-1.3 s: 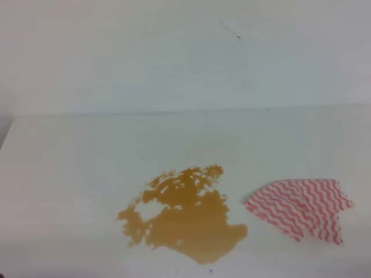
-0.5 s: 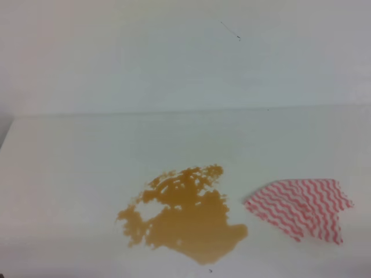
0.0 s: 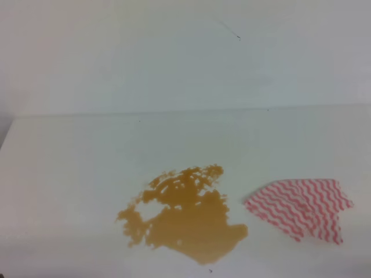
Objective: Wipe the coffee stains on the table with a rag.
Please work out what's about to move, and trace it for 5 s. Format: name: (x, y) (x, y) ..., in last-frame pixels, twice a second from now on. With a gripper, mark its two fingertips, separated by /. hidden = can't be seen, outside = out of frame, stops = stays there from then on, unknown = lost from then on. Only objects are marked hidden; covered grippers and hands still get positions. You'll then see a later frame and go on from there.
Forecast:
robot's right gripper: outside outside outside outside outside outside outside (359, 148)/(359, 148) (327, 160)/(335, 158) (292, 175)/(327, 164) (285, 200)/(319, 189)

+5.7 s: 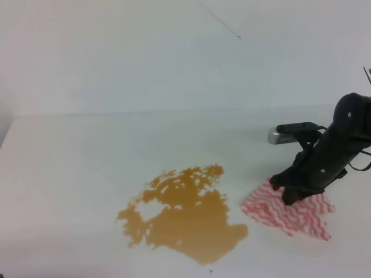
red and white striped rag: (289, 207) (244, 209) (198, 210) (171, 221) (180, 245) (205, 246) (222, 217) (212, 186) (173, 199) (147, 188) (123, 229)
robot's right gripper: (283, 200)/(288, 199) (228, 220)/(230, 219) (188, 228)/(190, 227) (162, 191)/(163, 190) (181, 240)/(182, 239) (211, 251)/(213, 250) (235, 199)/(237, 198) (226, 166)/(228, 165) (180, 191)/(181, 190) (139, 177)/(141, 176) (116, 215)/(118, 213)

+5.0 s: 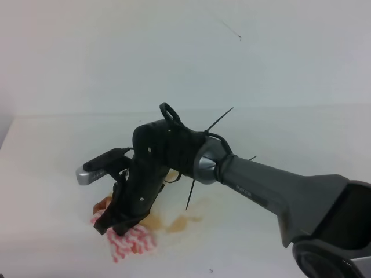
red and white striped rag: (123, 229) (125, 226) (129, 227) (139, 214) (187, 181) (168, 185) (149, 189) (139, 206) (164, 220) (221, 191) (269, 169)
robot's right gripper: (116, 215)/(118, 213) (94, 219)/(116, 199) (103, 233)/(122, 213) (140, 209)/(144, 206) (178, 181)/(179, 181) (158, 190)/(159, 189) (133, 180)/(134, 178) (135, 202)/(137, 200) (175, 206)/(176, 205) (229, 177)/(230, 176) (291, 145)/(293, 144)

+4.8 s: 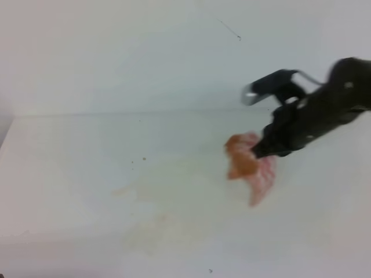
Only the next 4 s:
red and white striped rag: (253, 165) (293, 175) (290, 186) (289, 191) stops
robot's right gripper: (264, 150)/(265, 149) (299, 158)/(307, 154) (306, 141)/(326, 131) outside outside outside outside stops

